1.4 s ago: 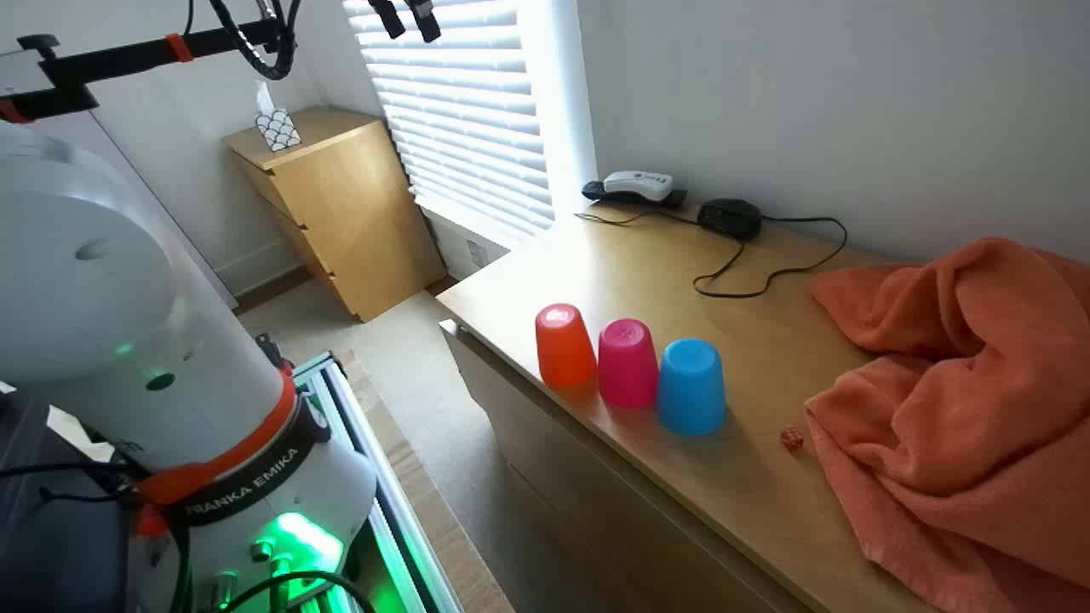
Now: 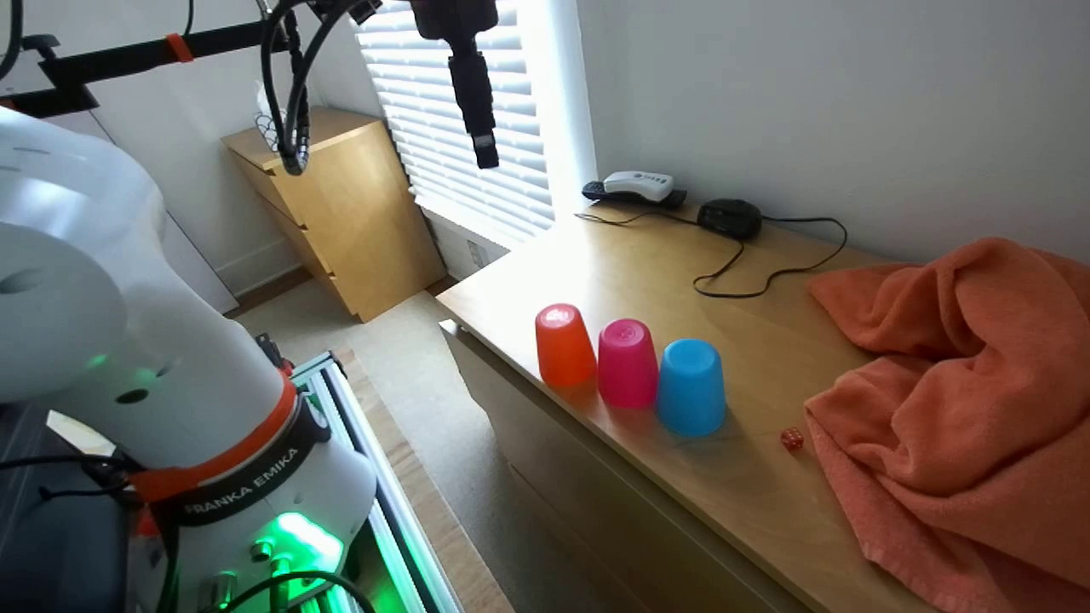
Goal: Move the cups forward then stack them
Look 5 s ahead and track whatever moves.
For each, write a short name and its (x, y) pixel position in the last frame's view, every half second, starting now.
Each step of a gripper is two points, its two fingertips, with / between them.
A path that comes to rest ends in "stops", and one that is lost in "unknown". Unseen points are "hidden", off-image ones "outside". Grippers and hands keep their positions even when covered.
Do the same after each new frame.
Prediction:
orange plastic cup: (564, 346) (564, 346) (564, 346) (564, 346) (564, 346) (564, 346) (565, 346) (572, 335) (587, 317) (604, 297) (610, 284)
gripper: (491, 166)/(484, 138) (520, 218)/(519, 181) (526, 218)/(525, 179) (523, 264)/(525, 223) (541, 308)/(542, 263) (542, 333)/(546, 286) (544, 347)/(553, 299) (552, 334)/(560, 300) (581, 291)/(584, 259) (603, 281)/(603, 252) (598, 282)/(597, 253)

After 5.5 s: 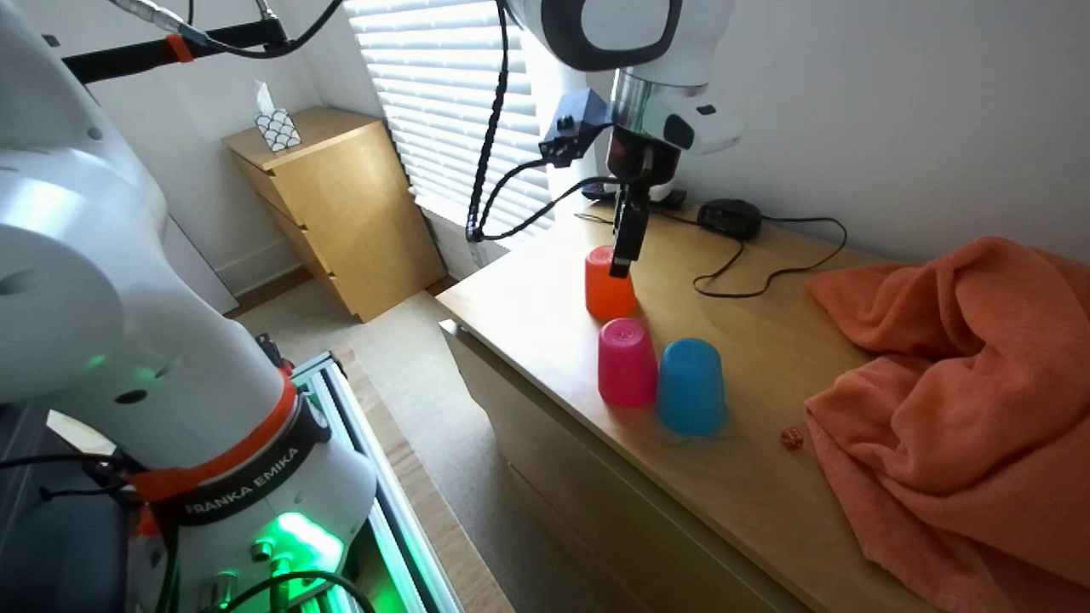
pink plastic cup: (627, 363) (627, 363) (627, 363) (627, 363) (627, 363) (631, 359) (646, 330) (659, 312) (663, 305) (656, 303) (655, 301)
gripper: (617, 277)/(618, 238) (604, 307)/(618, 264) (575, 346)/(598, 298) (586, 364)/(611, 311) (602, 374)/(623, 320) (615, 353)/(624, 326) (631, 318)/(631, 314) (644, 301)/(644, 298) (648, 294)/(648, 291) (636, 294)/(637, 291) (635, 300)/(637, 285)

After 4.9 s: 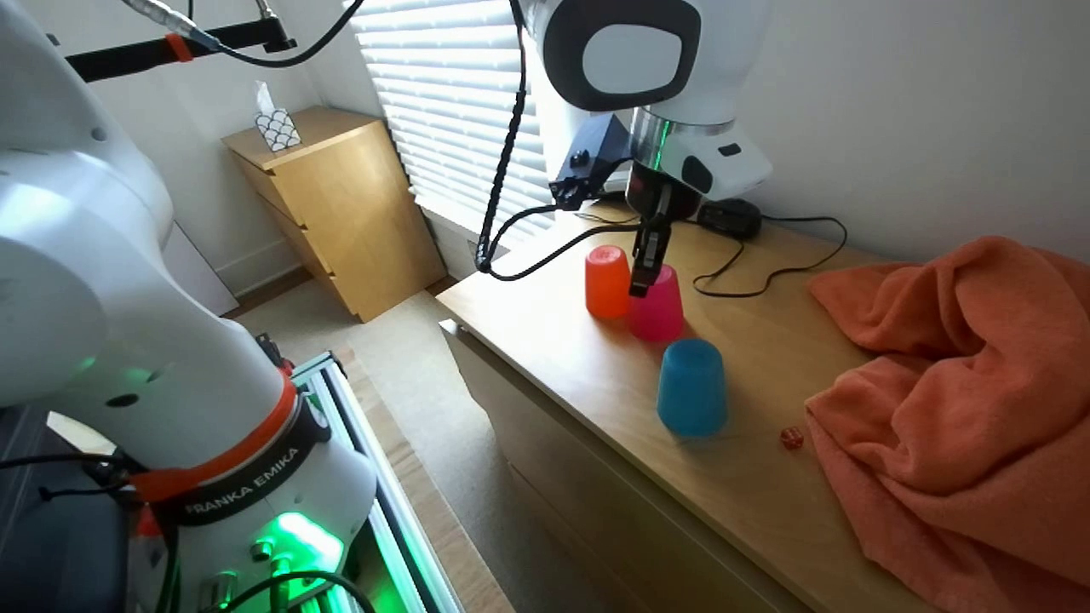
gripper: (636, 296)/(637, 289) (637, 298)/(642, 264) (637, 305)/(649, 256) (644, 344)/(669, 288) (655, 356)/(677, 300) (684, 382)/(687, 322) (699, 405)/(680, 346) (728, 396)/(687, 342) (720, 393)/(685, 356) (717, 400)/(664, 349) (721, 386)/(681, 352)

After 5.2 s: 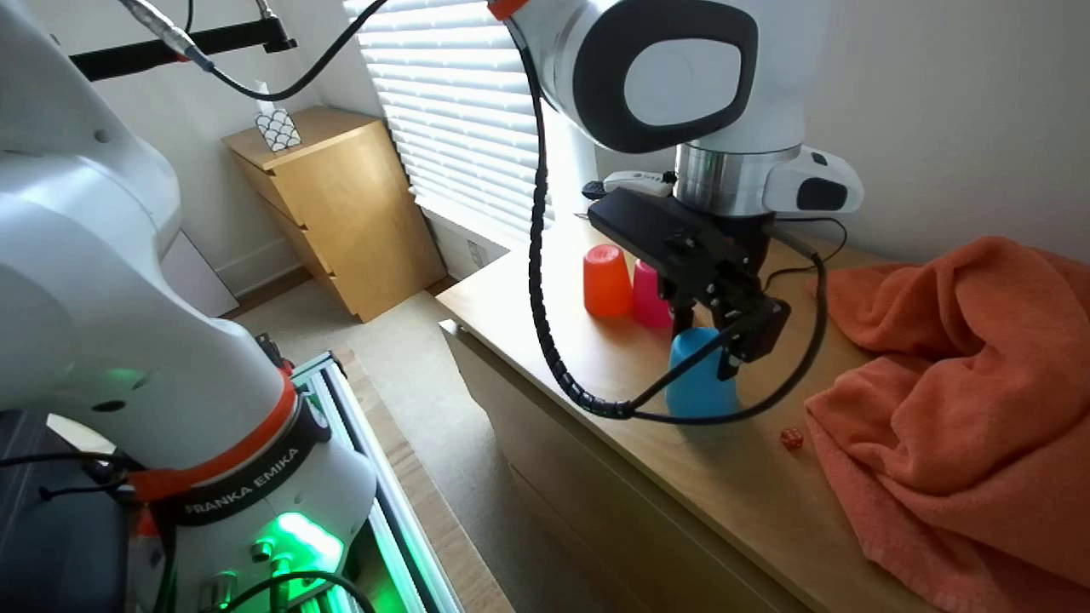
blue plastic cup: (702, 376) (680, 311) (664, 275) (645, 240) (632, 221) (629, 228) stops
gripper: (723, 376)/(682, 344) (716, 314)/(672, 288) (683, 261)/(645, 239) (667, 230)/(626, 214) (652, 214)/(611, 200) (651, 219)/(610, 206) (649, 220)/(609, 208) (650, 221)/(609, 210) (652, 220)/(611, 210) (658, 222)/(599, 208) (662, 214)/(602, 201)

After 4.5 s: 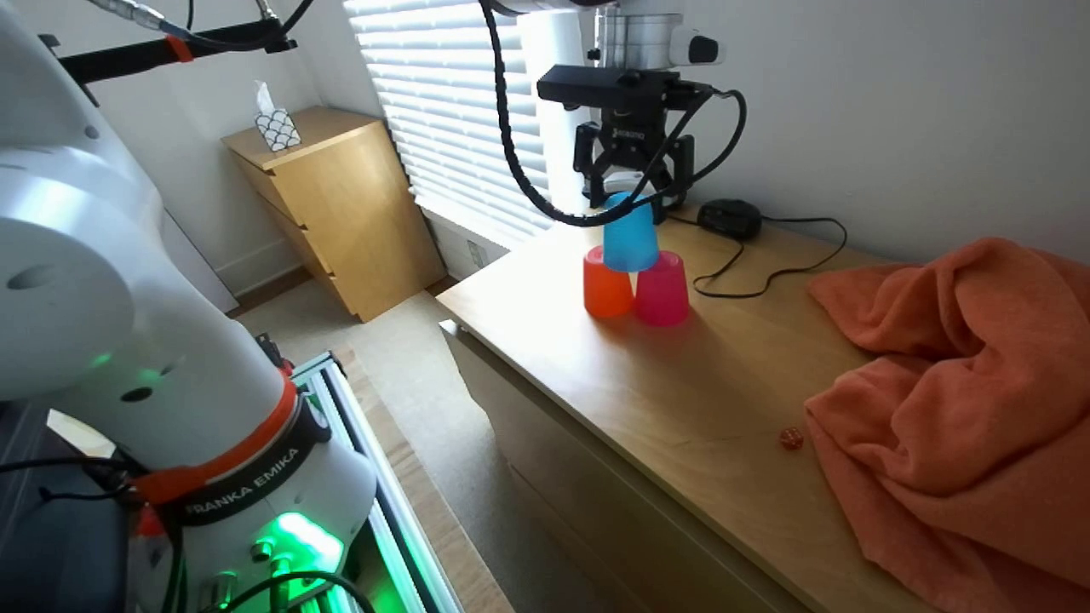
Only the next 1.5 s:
gripper: (657, 223)/(599, 209) (663, 211)/(602, 199) (670, 148)/(603, 144) (649, 95)/(577, 99)

